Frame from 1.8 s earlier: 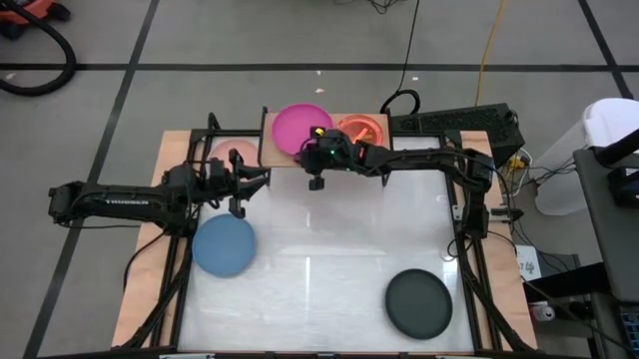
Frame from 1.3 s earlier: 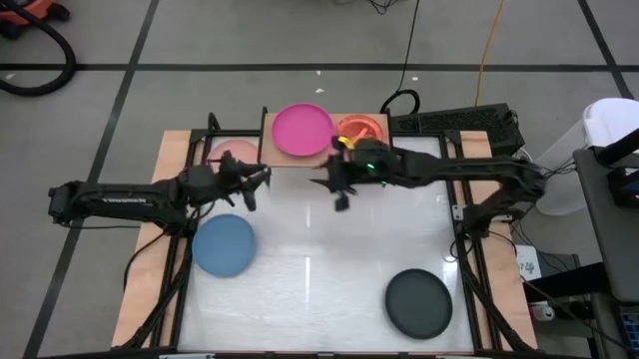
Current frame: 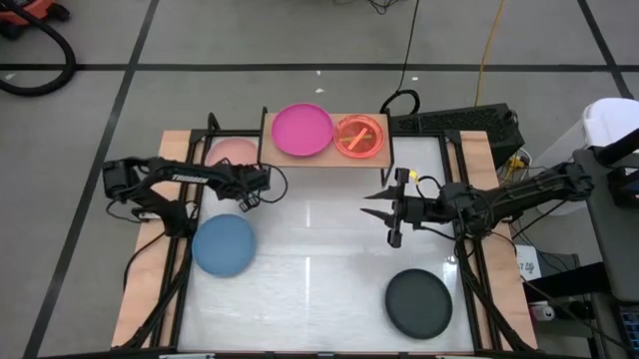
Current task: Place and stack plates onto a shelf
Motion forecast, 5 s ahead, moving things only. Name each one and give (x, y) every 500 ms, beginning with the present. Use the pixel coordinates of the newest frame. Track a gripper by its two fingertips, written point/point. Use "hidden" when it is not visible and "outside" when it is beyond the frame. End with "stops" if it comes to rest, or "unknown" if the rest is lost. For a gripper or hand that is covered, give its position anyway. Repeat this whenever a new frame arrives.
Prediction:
light pink plate: (233, 162) (218, 153) (234, 103) (290, 106) (307, 123) (304, 128) stops
robot's left gripper: (235, 179)/(239, 185) (232, 176)/(233, 177) (248, 135)/(249, 135) (300, 142)/(300, 142) (299, 152)/(299, 153) (294, 141)/(294, 150) (298, 145)/(301, 155) (290, 182)/(293, 192) (290, 190)/(292, 199) stops
robot's right gripper: (361, 207)/(362, 198) (361, 207)/(362, 198) (361, 206)/(363, 196) (362, 205)/(364, 195) (366, 204)/(367, 194) (365, 205)/(366, 195) (372, 200)/(373, 191) (371, 186)/(375, 177) (377, 230)/(376, 221) (403, 254)/(403, 247) (406, 265)/(405, 259)

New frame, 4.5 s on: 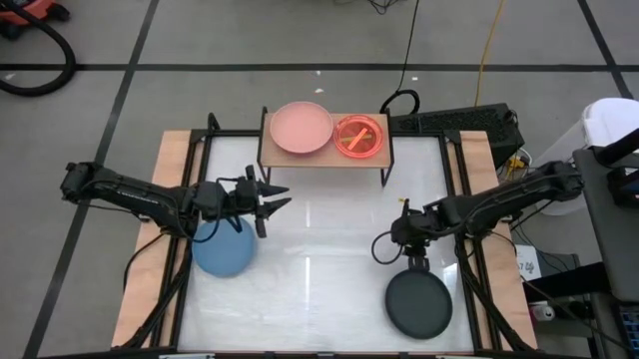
dark green plate: (418, 303) (418, 303) (420, 307) (420, 308) (420, 308) (418, 308) (404, 300) (345, 232) (310, 161) (299, 133) (302, 122)
robot's left gripper: (290, 189)/(292, 199) (290, 190)/(292, 199) (290, 191)/(292, 200) (290, 191)/(292, 200) (289, 191)/(292, 200) (289, 192)/(292, 201) (289, 192)/(292, 201) (287, 187)/(289, 196) (259, 158)/(262, 168) stops
robot's right gripper: (402, 253)/(402, 247) (406, 265)/(406, 259) (409, 269)/(409, 265) (405, 266)/(405, 266) (396, 281)/(393, 275) (402, 282)/(400, 273) (398, 275)/(398, 274) (349, 203)/(349, 203) (336, 126)/(336, 126) (325, 104)/(325, 104) (325, 104)/(329, 101)

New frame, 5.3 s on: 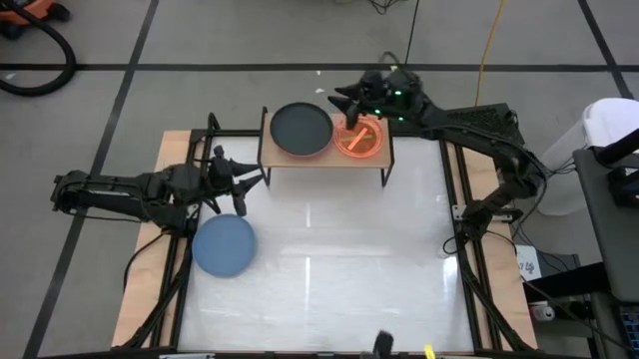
blue plate: (224, 245) (224, 245) (224, 245) (225, 246) (226, 247) (227, 247) (227, 247) (233, 239) (242, 212) (259, 159) (289, 126)
robot's left gripper: (262, 165)/(266, 174) (249, 196)/(253, 203) (245, 234)/(250, 240) (255, 234)/(260, 241) (242, 253)/(247, 260) (244, 255)/(248, 262) (247, 259)/(252, 266) (248, 256)/(251, 263) (243, 240)/(243, 241) (265, 184)/(265, 184) (298, 149)/(299, 150)
robot's right gripper: (329, 98)/(334, 91) (346, 140)/(346, 125) (339, 152)/(340, 137) (336, 159)/(338, 145) (336, 165)/(337, 151) stops

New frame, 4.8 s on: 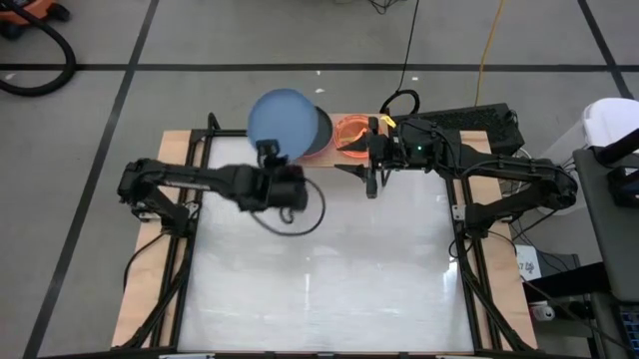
blue plate: (283, 125) (298, 128) stops
robot's left gripper: (285, 157)/(286, 158) (300, 149)/(300, 150) (293, 141)/(294, 157) (265, 148)/(268, 158) (240, 171)/(241, 174) (234, 180)/(235, 183) (248, 194)/(248, 196) stops
robot's right gripper: (335, 164)/(337, 150) (339, 166)/(340, 152) (342, 167)/(342, 152) (385, 170)/(386, 154) (402, 191)/(402, 177) (418, 184)/(419, 178) (409, 183)/(409, 183) (405, 186)/(405, 186) stops

